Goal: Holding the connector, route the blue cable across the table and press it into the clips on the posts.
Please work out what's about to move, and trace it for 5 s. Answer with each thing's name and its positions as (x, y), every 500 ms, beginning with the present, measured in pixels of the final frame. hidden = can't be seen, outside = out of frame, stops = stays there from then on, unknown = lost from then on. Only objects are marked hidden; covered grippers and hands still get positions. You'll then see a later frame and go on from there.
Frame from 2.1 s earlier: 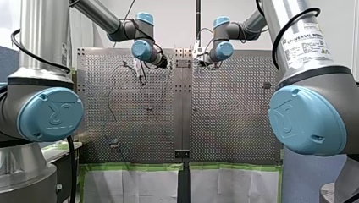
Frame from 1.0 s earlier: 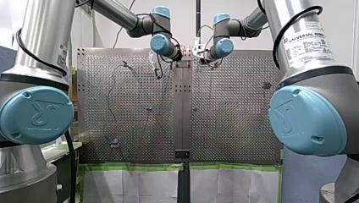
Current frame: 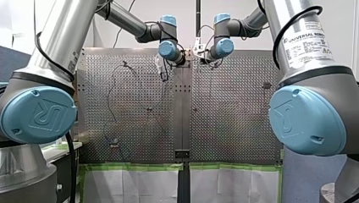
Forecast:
blue cable with connector: (139, 95) (139, 95) (139, 95) (139, 95) (139, 96) (140, 96) (142, 97) (144, 98) (146, 99) (148, 99) (150, 98)
robot's left gripper: (183, 59) (184, 65) (185, 61) (183, 66) (183, 75) (182, 84) (181, 92) (181, 105) (182, 114) (186, 112) (188, 113)
robot's right gripper: (203, 60) (202, 60) (202, 60) (202, 61) (202, 69) (204, 79) (207, 88) (209, 97) (212, 106) (215, 107) (218, 109)

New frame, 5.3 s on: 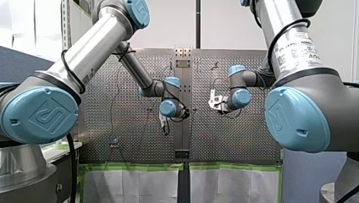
robot's left gripper: (187, 112) (187, 111) (188, 106) (190, 109) (189, 111) (192, 105) (202, 103) (207, 109) (211, 102) (213, 106) (209, 104)
robot's right gripper: (220, 110) (224, 109) (226, 108) (229, 107) (231, 108) (230, 109) (231, 108) (230, 105) (229, 103) (226, 102) (224, 102)

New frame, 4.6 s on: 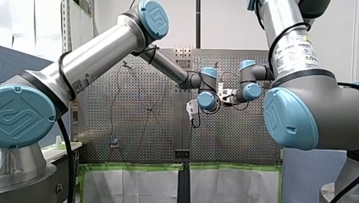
blue cable with connector: (154, 98) (154, 98) (154, 98) (154, 98) (154, 97) (155, 96) (156, 94) (157, 93) stops
robot's left gripper: (213, 105) (208, 103) (208, 103) (208, 104) (207, 104) (208, 98) (208, 81) (209, 73) (208, 69) stops
robot's right gripper: (225, 102) (224, 102) (223, 102) (223, 102) (222, 98) (223, 81) (224, 72) (226, 63) (227, 58) (230, 63) (228, 64)

